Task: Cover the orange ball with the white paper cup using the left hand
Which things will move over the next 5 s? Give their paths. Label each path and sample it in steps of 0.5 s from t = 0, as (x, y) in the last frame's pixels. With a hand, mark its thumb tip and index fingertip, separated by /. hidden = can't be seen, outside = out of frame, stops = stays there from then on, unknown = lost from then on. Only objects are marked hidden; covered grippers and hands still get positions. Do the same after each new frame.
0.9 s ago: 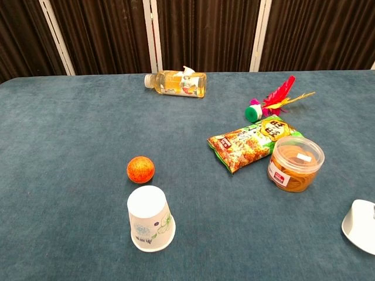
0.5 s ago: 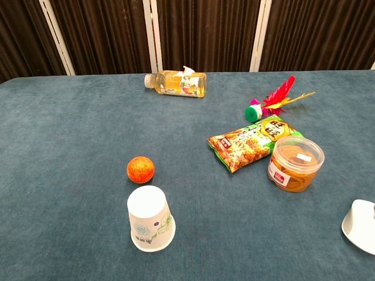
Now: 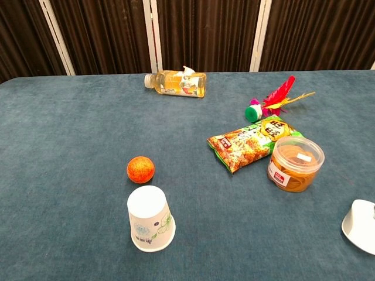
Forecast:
white paper cup: (151, 219) (151, 219) (151, 219) (151, 219) (150, 220) (149, 215) (150, 184) (140, 155) (137, 151) (139, 164) (139, 166)
left robot hand: outside outside (85, 201)/(153, 135) (114, 214)/(176, 156) (130, 224)/(184, 174) (140, 220)/(183, 181) (142, 186)/(180, 149) (133, 154)/(165, 122) (132, 150)/(158, 120) (114, 164)/(152, 114) (58, 132)/(86, 62)

